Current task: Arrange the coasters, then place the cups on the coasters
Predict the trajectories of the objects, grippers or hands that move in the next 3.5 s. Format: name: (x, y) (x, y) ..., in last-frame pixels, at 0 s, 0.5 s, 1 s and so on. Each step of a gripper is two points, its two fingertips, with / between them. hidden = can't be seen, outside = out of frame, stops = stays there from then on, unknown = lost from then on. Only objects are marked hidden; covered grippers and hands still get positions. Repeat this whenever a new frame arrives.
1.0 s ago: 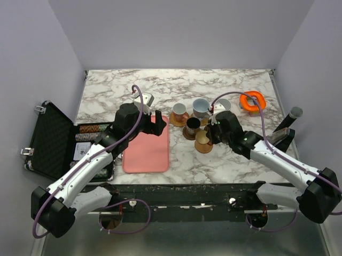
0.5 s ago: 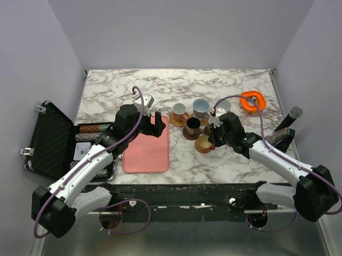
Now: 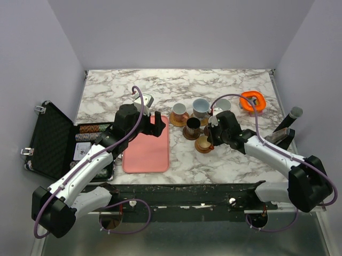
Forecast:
robot's left gripper: (150, 118)/(165, 124) (150, 118)/(165, 124) (151, 118)/(166, 124) (151, 118)/(166, 125) (151, 119)/(166, 125) (148, 118)/(164, 123) (133, 113)/(150, 115) (111, 108)/(131, 107)
robot's right gripper: (209, 139)/(209, 139) (209, 138)/(209, 138) (209, 137)/(209, 137) (209, 137)/(209, 137) (206, 138)/(212, 136) (205, 135)/(215, 131) (221, 121)/(233, 120) (243, 113)/(256, 113)

